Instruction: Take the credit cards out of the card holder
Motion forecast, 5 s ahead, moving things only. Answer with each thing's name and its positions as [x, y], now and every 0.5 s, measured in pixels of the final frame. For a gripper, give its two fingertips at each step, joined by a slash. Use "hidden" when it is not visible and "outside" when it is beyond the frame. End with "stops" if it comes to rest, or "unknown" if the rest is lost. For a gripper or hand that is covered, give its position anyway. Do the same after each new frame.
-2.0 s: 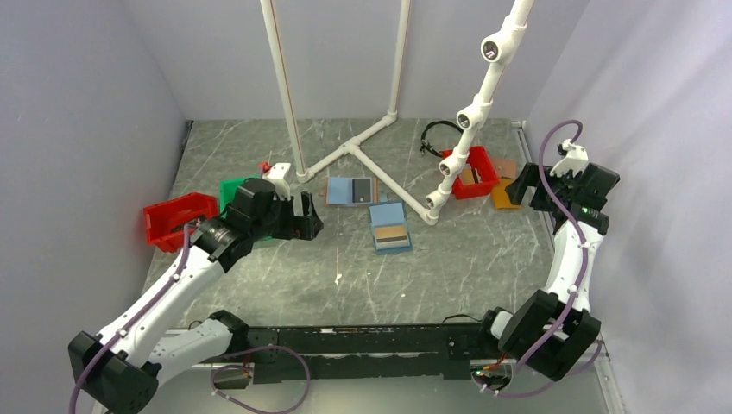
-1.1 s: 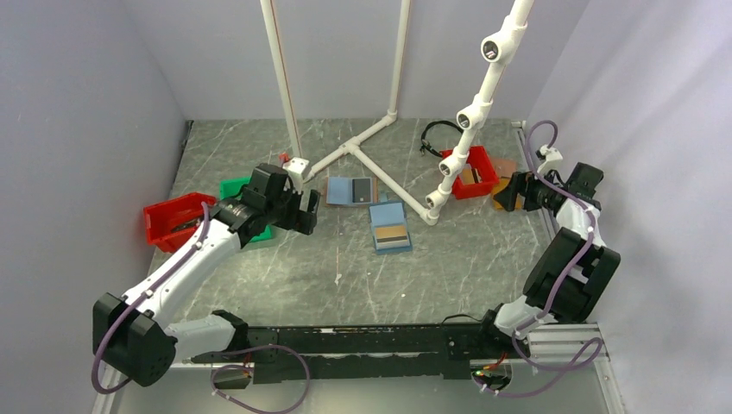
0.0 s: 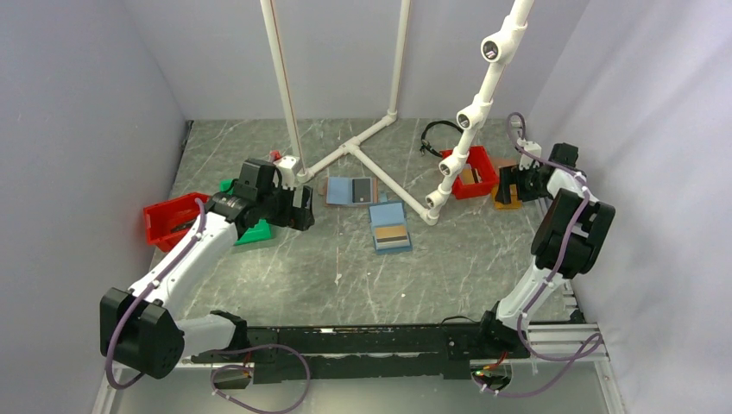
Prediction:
orange card holder: [506, 194] [506, 194] [506, 194] [506, 199] [507, 204] [507, 205] [508, 206] [503, 215] [486, 241] [470, 260] [457, 263]
robot's left gripper: [284, 214]/[313, 221] [285, 214]/[313, 221] [284, 214]/[313, 220] [285, 214]/[313, 220] [285, 215]/[314, 221] [286, 215]/[314, 221] [286, 215]/[315, 221] [286, 215]/[315, 221] [287, 215]/[315, 221] [291, 215]/[318, 222] [314, 222]/[334, 228]
robot's right gripper: [495, 199]/[519, 194] [491, 198]/[515, 193] [494, 201]/[515, 197] [498, 206]/[517, 202] [502, 224]/[503, 224] [512, 200]/[524, 198] [501, 197]/[520, 197] [495, 211]/[510, 209] [490, 232]/[493, 231] [473, 248]/[475, 247] [461, 249]/[462, 248]

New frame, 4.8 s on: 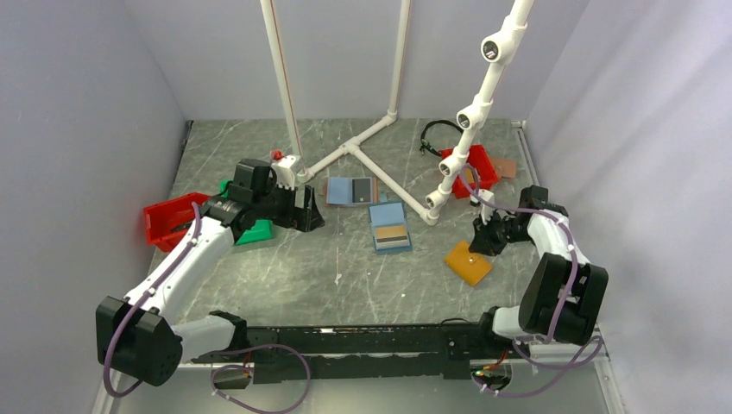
orange card holder: [468, 263] [444, 263] [391, 276] [381, 276] [371, 276] [365, 275] [365, 274] [366, 272] [361, 273] [359, 274] [362, 269]
robot's left gripper: [299, 216]/[324, 222] [342, 242]/[358, 254] [342, 257]/[359, 268] [339, 267]/[356, 278] [345, 275]/[356, 286] [354, 284]/[355, 285] [359, 280]/[360, 279] [360, 280]/[361, 280] [355, 279]/[357, 279] [351, 283]/[353, 283] [349, 273]/[350, 275]
robot's right gripper: [470, 249]/[471, 248] [443, 251]/[443, 250] [389, 264]/[389, 263] [361, 265]/[361, 264] [358, 265]/[358, 265] [361, 267]/[360, 257] [365, 280]/[361, 258] [366, 272]/[364, 253] [361, 265]/[361, 262] [366, 250]/[366, 250] [364, 259]/[365, 254]

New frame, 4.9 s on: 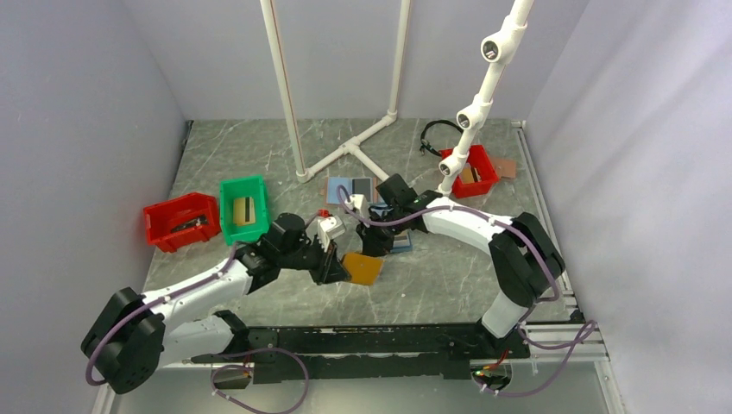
orange card holder: [361, 269] [364, 270] [367, 273] [367, 271] [370, 253] [365, 260] [361, 264] [360, 262] [356, 262] stops
robot's left gripper: [349, 274]/[350, 276] [350, 273]/[351, 275] [353, 277]/[353, 279] [350, 264]/[352, 276] [317, 240]/[342, 251] [325, 254]/[350, 250] [334, 264]/[334, 264] [331, 267]/[331, 267] [335, 259]/[346, 256] [338, 266]/[350, 260] [339, 261]/[354, 255]
robot's right gripper: [363, 258]/[364, 255] [369, 261]/[370, 237] [367, 270]/[364, 247] [363, 267]/[363, 267] [371, 246]/[371, 245] stops

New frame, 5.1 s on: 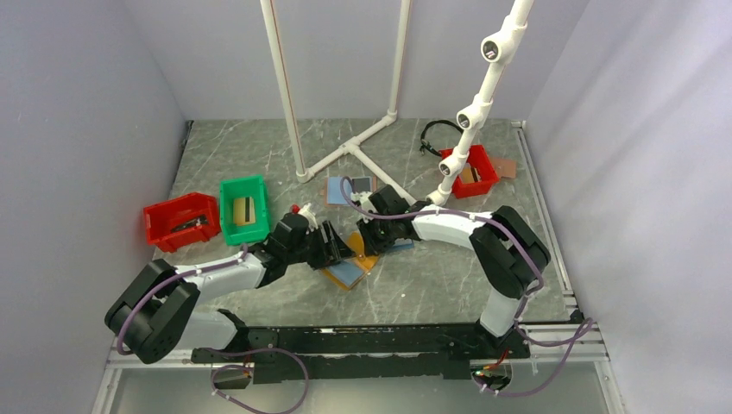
orange card holder: [350, 262] [341, 274] [340, 274] [347, 271] [347, 275] [349, 276] [349, 276] [350, 276] [352, 275] [360, 272] [360, 272]
robot's left gripper: [341, 259]/[354, 253] [346, 261]/[346, 261] [346, 262]/[346, 262] [343, 260]/[348, 258] [330, 273]/[339, 268] [331, 278]/[341, 271] [324, 283]/[337, 274] [335, 276]/[340, 272] [337, 268]/[337, 268] [338, 267]/[346, 263] [349, 260]/[356, 255]
robot's right gripper: [366, 255]/[369, 252] [358, 271]/[368, 261] [356, 260]/[359, 249] [363, 263]/[363, 263] [359, 267]/[361, 266] [355, 273]/[358, 269] [351, 275]/[356, 268] [348, 280]/[356, 269] [344, 288]/[351, 275] [348, 281]/[357, 269] [348, 279]/[359, 268]

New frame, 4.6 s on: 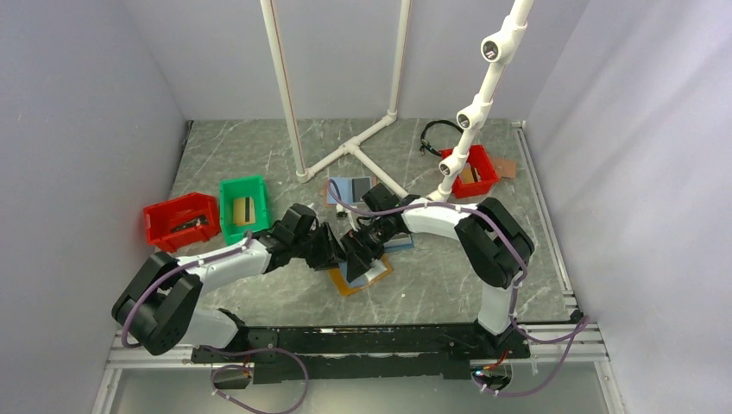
robot's left gripper: [341, 264]/[349, 259] [350, 260]/[357, 256] [354, 256]/[362, 250] [356, 254]/[364, 247] [348, 259]/[358, 252] [346, 260]/[354, 255] [338, 264]/[340, 263] [333, 266]/[340, 263] [322, 248]/[333, 245] [337, 265]/[342, 261] [345, 259]/[348, 257]
robot's right gripper: [348, 280]/[358, 269] [349, 278]/[360, 268] [347, 277]/[359, 266] [358, 267]/[366, 261] [363, 264]/[373, 257] [368, 259]/[377, 252] [372, 254]/[379, 247] [362, 264]/[366, 260] [352, 277]/[356, 270] [354, 269]/[359, 263] [356, 269]/[362, 262]

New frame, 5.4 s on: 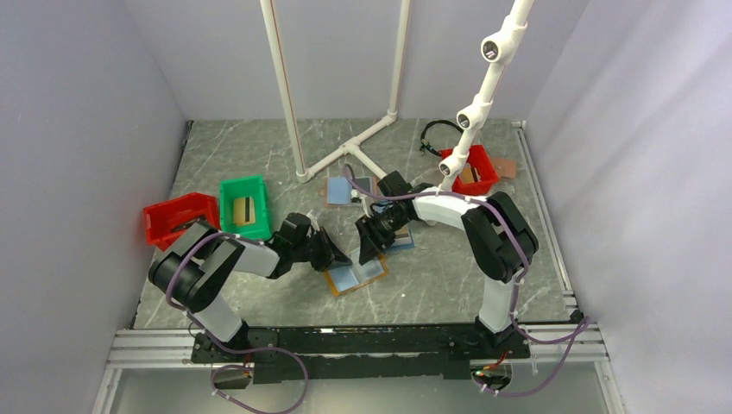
orange card holder: [356, 273] [356, 273] [355, 273] [356, 273] [354, 274] [352, 274] [349, 275] [342, 276] [336, 277] [331, 278] [328, 279]
robot's left gripper: [350, 262]/[350, 262] [348, 262]/[351, 260] [343, 264]/[351, 258] [348, 262]/[348, 262] [345, 263]/[345, 263] [344, 264]/[344, 264] [341, 264]/[341, 264] [337, 265]/[339, 264] [331, 266]/[335, 265] [318, 272]/[324, 270] [318, 274]/[324, 272]
robot's right gripper: [360, 263]/[367, 257] [358, 268]/[364, 262] [347, 274]/[352, 271] [353, 263]/[358, 259] [364, 262]/[370, 256] [360, 262]/[366, 257] [350, 264]/[354, 261] [341, 279]/[345, 276] [342, 275]/[347, 272] [349, 270]/[349, 270] [343, 271]/[344, 271]

